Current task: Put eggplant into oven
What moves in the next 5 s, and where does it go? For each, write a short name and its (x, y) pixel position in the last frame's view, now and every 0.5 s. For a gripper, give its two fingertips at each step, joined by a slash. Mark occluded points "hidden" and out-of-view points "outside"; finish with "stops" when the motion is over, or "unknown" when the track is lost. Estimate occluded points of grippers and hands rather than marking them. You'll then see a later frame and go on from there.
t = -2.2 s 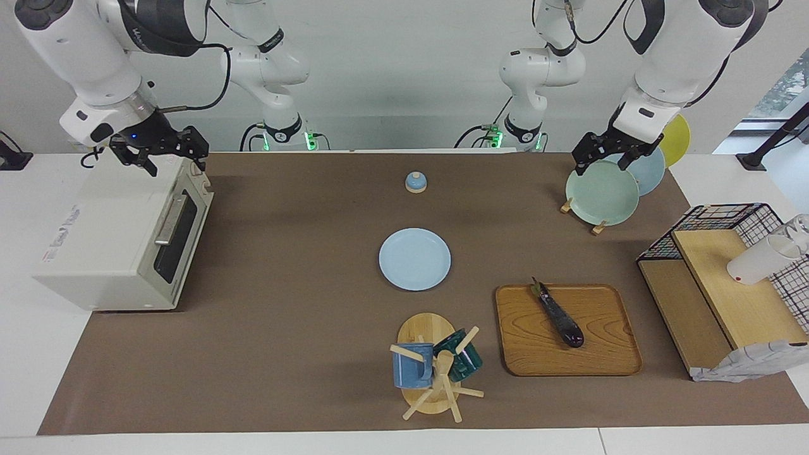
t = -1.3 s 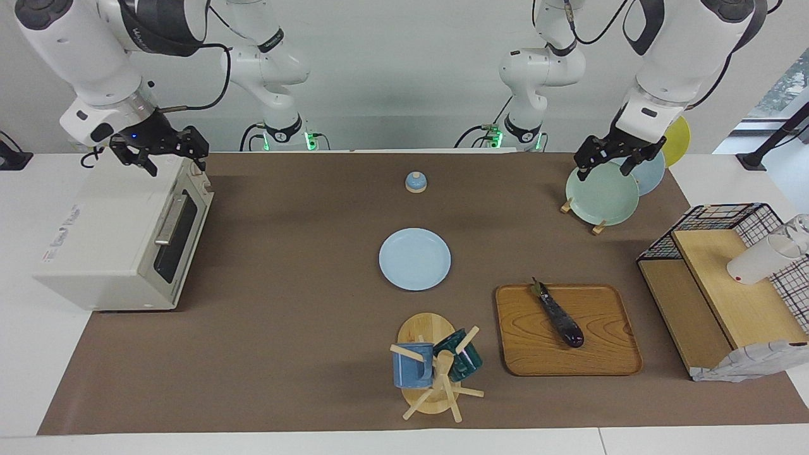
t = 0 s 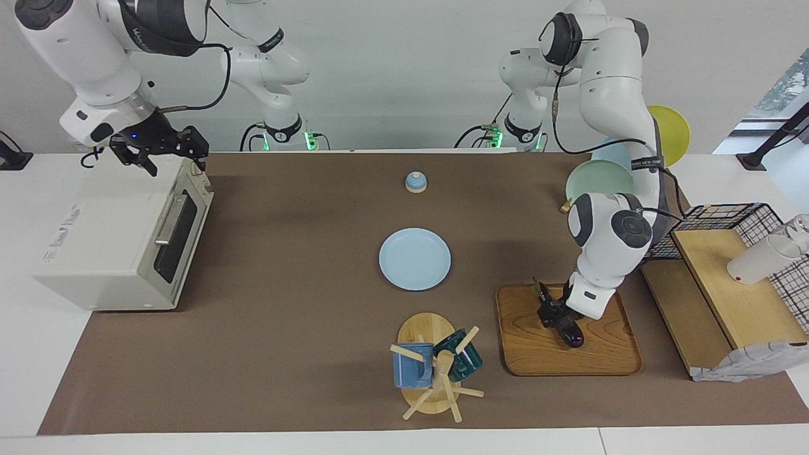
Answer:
dark purple eggplant: (560, 316) (559, 315) (553, 305) (507, 269) (440, 244) (411, 240) (418, 249) (422, 254) stops
robot's left gripper: (548, 323)/(580, 315) (552, 323)/(569, 318) (552, 316)/(564, 313) (507, 276)/(519, 271) (419, 247)/(431, 243) (407, 249)/(418, 246) (416, 259)/(427, 255) (417, 265)/(447, 253) (476, 266)/(509, 253) (546, 267)/(582, 257) (571, 239)/(610, 234)
robot's right gripper: (156, 173)/(201, 168) (156, 173)/(201, 168) (156, 173)/(201, 168) (156, 173)/(201, 168) (156, 173)/(201, 168) (156, 173)/(201, 168) (158, 172)/(199, 168) (170, 180)/(172, 180) (169, 202)/(170, 202) (165, 206)/(166, 206) (173, 207)/(173, 207)

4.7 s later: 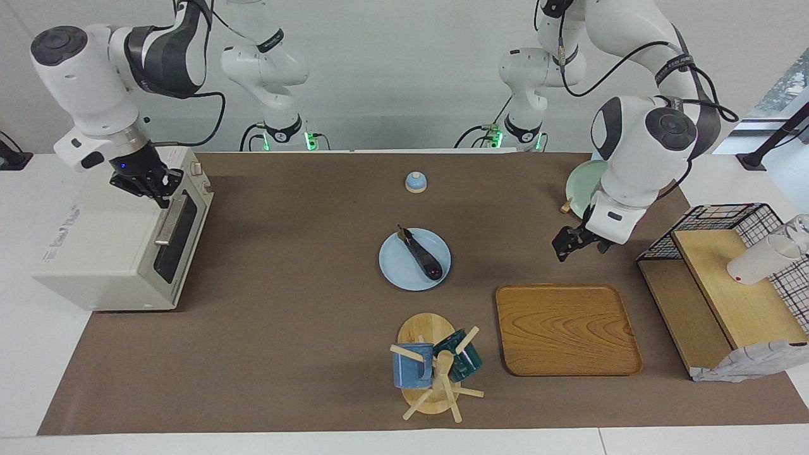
oven door with glass window: (178, 236) (178, 236) (178, 236) (178, 236) (179, 237) (182, 239) (198, 246) (207, 250) (215, 254) stops
robot's left gripper: (563, 258)/(600, 250) (580, 225)/(620, 220) (576, 201)/(615, 196) (585, 195)/(624, 189) (583, 190)/(622, 185) stops
robot's right gripper: (164, 205)/(165, 205) (187, 218)/(187, 218) (188, 213)/(189, 213) (175, 216)/(176, 216) (176, 217)/(176, 217) (192, 220)/(192, 220) (229, 233)/(229, 233) (241, 240)/(242, 240) (247, 246)/(248, 246) (263, 251)/(264, 251) (298, 240)/(301, 239)

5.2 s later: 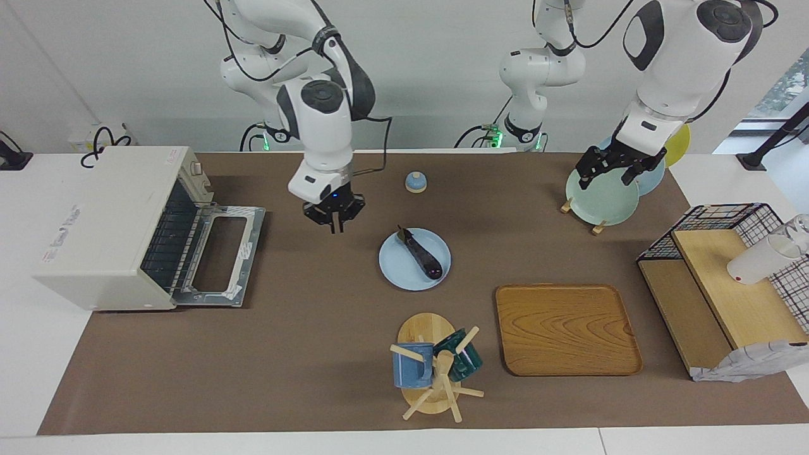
dark purple eggplant: (422, 254) (422, 254) (422, 254) (422, 254) (422, 254) (400, 248) (347, 244) (277, 237) (205, 244) (177, 244) (170, 244)
light blue plate: (415, 259) (415, 259) (415, 259) (415, 259) (415, 259) (402, 248) (350, 242) (283, 233) (213, 238) (183, 239) (175, 239)
robot's right gripper: (332, 232)/(338, 231) (415, 237)/(431, 236) (438, 239)/(455, 237) (433, 246)/(448, 243) (433, 245)/(444, 243) (432, 240)/(432, 240) (402, 236)/(402, 236) (315, 231)/(316, 231) (245, 234)/(246, 235) (220, 237)/(221, 237) (209, 235)/(211, 235)

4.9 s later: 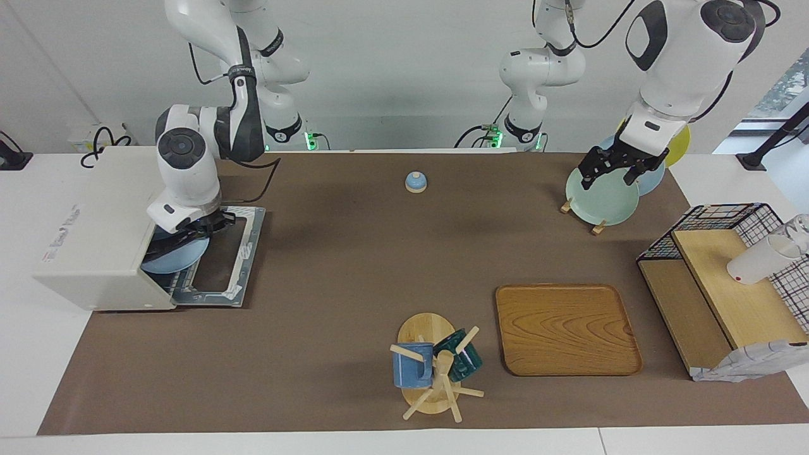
oven door with glass window: (220, 255) (220, 255) (220, 255) (220, 255) (220, 255) (220, 255) (220, 255) (220, 255) (218, 254) (206, 249) (187, 241)
robot's right gripper: (208, 235)/(209, 235) (208, 235)/(218, 235) (232, 244)/(233, 244) (264, 246)/(264, 246) (264, 253)/(264, 252) (264, 254)/(265, 254) (267, 255)/(267, 255) (261, 255)/(261, 255) (257, 254)/(257, 254) (238, 244)/(238, 244) (193, 227)/(194, 227)

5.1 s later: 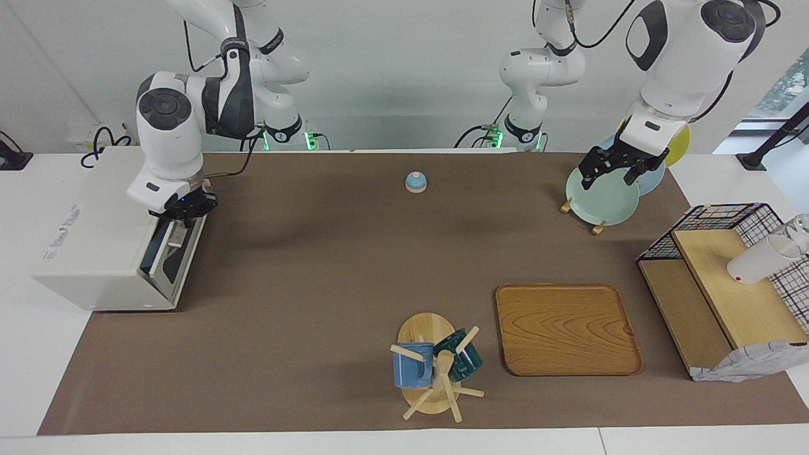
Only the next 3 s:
robot's right gripper: (186, 225)/(187, 225) (176, 200)/(177, 200) (163, 187)/(190, 184) (157, 184)/(205, 178) (161, 178)/(208, 175) (173, 180)/(219, 175) (172, 179)/(218, 175)

